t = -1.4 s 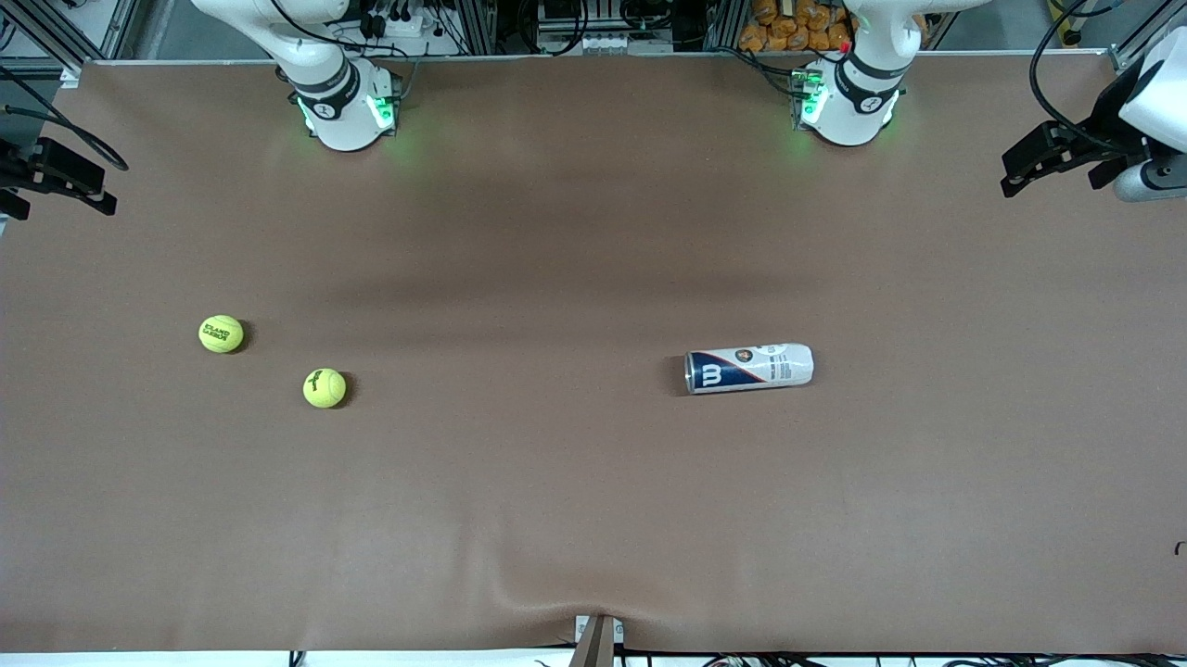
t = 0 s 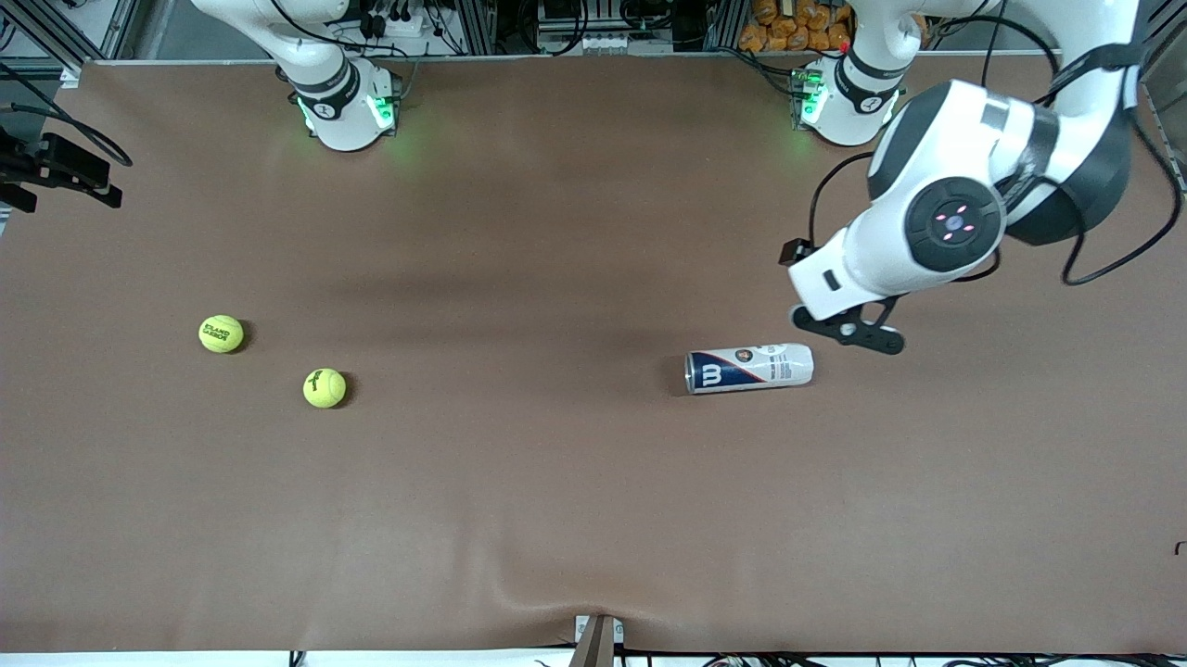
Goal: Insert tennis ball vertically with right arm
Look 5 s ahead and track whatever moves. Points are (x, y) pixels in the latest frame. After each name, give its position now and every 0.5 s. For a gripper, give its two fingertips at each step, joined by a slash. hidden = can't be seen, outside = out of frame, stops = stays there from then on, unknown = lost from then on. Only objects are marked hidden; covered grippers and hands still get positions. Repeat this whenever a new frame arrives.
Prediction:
robot's left gripper: (797, 267)/(860, 284) (755, 278)/(808, 307) (749, 297)/(791, 337) (758, 314)/(781, 361) (762, 316)/(774, 363) (782, 327)/(791, 374) (778, 333)/(787, 380) (772, 335)/(781, 382) (768, 338)/(776, 384) (765, 344)/(774, 389) (764, 351)/(771, 388)

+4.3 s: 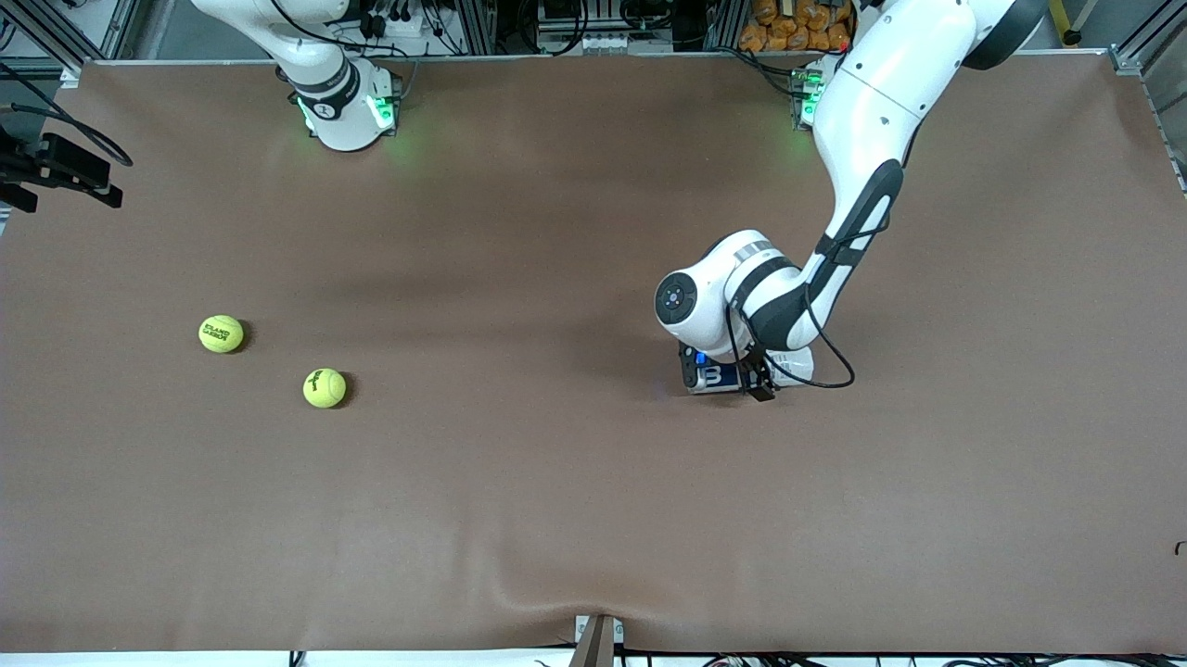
white and blue tennis ball can: (749, 369) (749, 369) (749, 369) (747, 371) (692, 376) (609, 371) (569, 359) (529, 324) (542, 334) stops
robot's left gripper: (765, 342)/(774, 387) (764, 346)/(773, 389) (764, 353)/(771, 387) (763, 356)/(769, 389) (712, 362)/(721, 396) (623, 357)/(634, 393) (574, 358)/(585, 393) (520, 325)/(534, 359) (531, 336)/(547, 368) stops
robot's right gripper: (39, 205)/(118, 200) (39, 205)/(118, 200) (39, 205)/(118, 200) (39, 205)/(118, 200) (37, 205)/(117, 200) (36, 204)/(115, 200) (36, 204)/(115, 200) (39, 210)/(117, 207) (65, 244)/(139, 240) (176, 335)/(240, 330) (231, 389)/(287, 385)

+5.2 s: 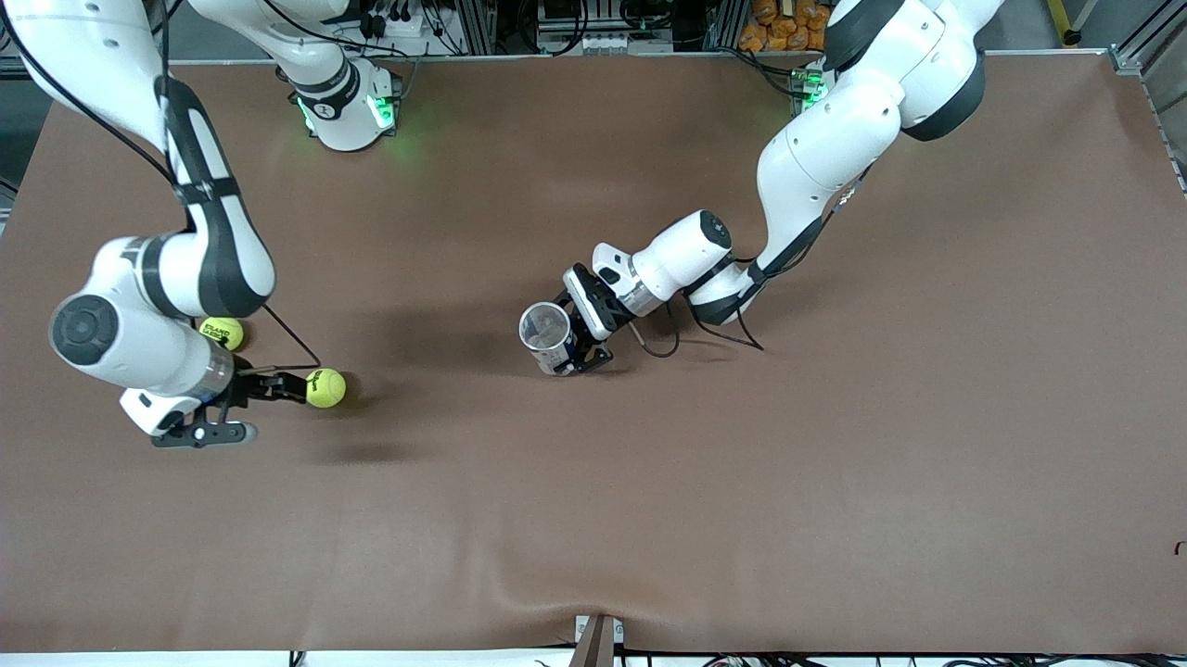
yellow tennis ball: (325, 387) (325, 387) (325, 387) (325, 387) (320, 388) (303, 378) (415, 358) (499, 344) (528, 329) (536, 326) (545, 342)
robot's right gripper: (245, 401)/(299, 397) (280, 402)/(331, 397) (285, 396)/(335, 391) (296, 392)/(343, 388) (302, 394)/(336, 391) (284, 379)/(321, 380) (397, 352)/(433, 368) (491, 334)/(525, 355) (510, 318)/(544, 339) (516, 315)/(551, 336) (504, 312)/(552, 342)

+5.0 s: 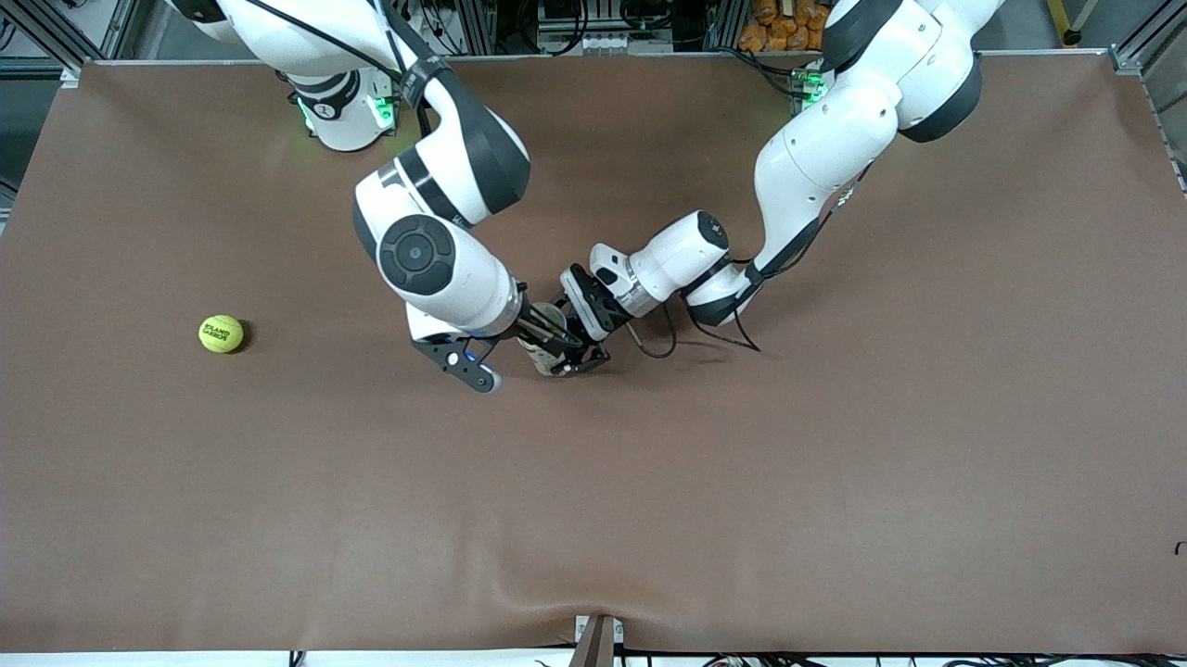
yellow tennis ball: (221, 333) hidden hidden (221, 333) (221, 333) (221, 333) (219, 335) (242, 345) (304, 351) (433, 334) (511, 328)
robot's right gripper: (504, 312)/(552, 343) (401, 353)/(451, 383) (247, 357)/(300, 376) (196, 346)/(246, 352) (187, 335)/(234, 332) (181, 329)/(227, 327) (202, 331)/(237, 329) (190, 338)/(223, 338) (288, 348)/(321, 359) (413, 313)/(445, 336) (511, 310)/(540, 335)

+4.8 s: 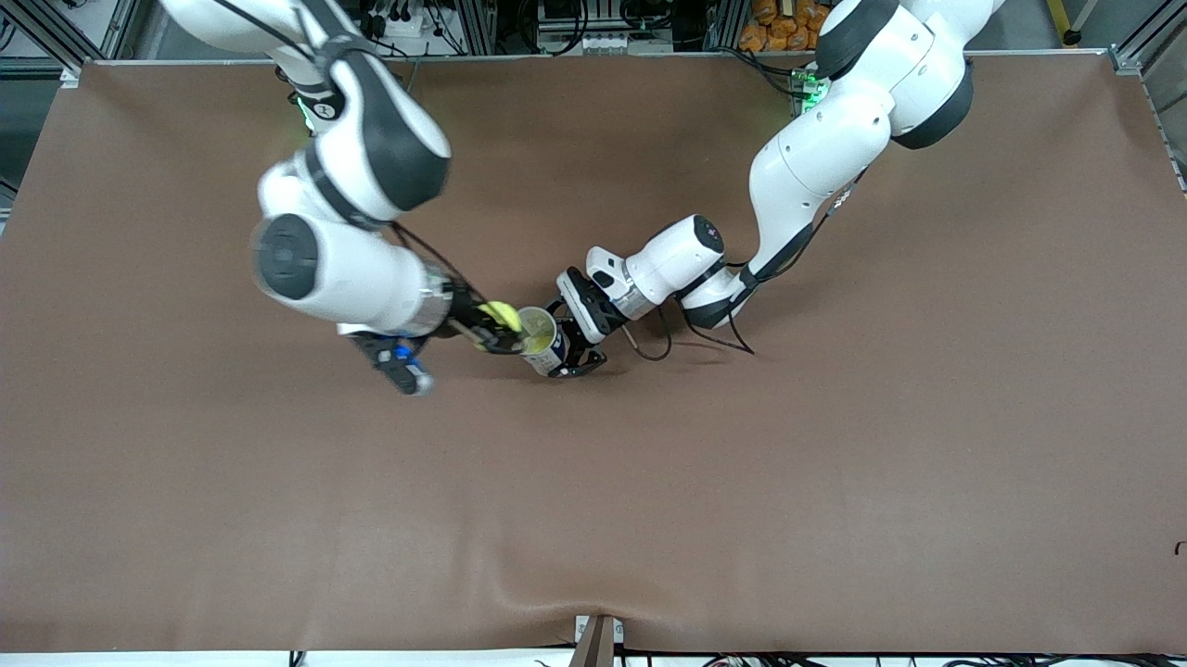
yellow tennis ball: (497, 326) (530, 330) (534, 333) (538, 337) stops
robot's left gripper: (530, 339)/(548, 374) (530, 339)/(548, 374) (530, 339)/(548, 374) (530, 339)/(548, 374) (531, 338)/(549, 375) (534, 337)/(556, 378) (534, 336)/(556, 378) (542, 334)/(564, 375) (555, 326)/(577, 367) (587, 325)/(612, 367) (635, 336)/(661, 377)
robot's right gripper: (488, 311)/(517, 336) (518, 312)/(547, 337) (508, 314)/(546, 349) (493, 317)/(533, 355) (380, 359)/(427, 394) (240, 353)/(294, 374) (155, 290)/(215, 300) (113, 208)/(183, 214) (94, 218)/(169, 221) (104, 224)/(180, 224) (102, 223)/(179, 223)

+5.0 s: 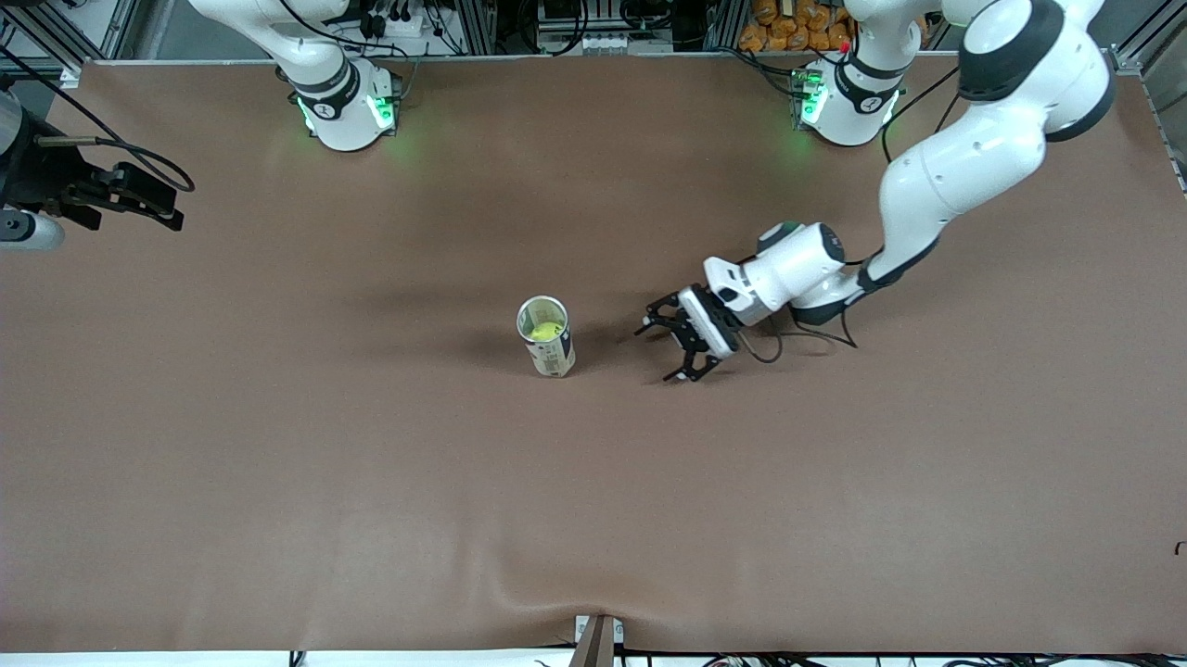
robot's left gripper: (636, 337)/(662, 378) (711, 392)/(748, 428) (830, 450)/(872, 469) (913, 454)/(956, 461) (937, 445)/(985, 439) (953, 413)/(1018, 403) (984, 377)/(1064, 364) (1004, 346)/(1086, 331) (1009, 328)/(1089, 314) (1052, 294)/(1140, 279) (1059, 241)/(1145, 227)

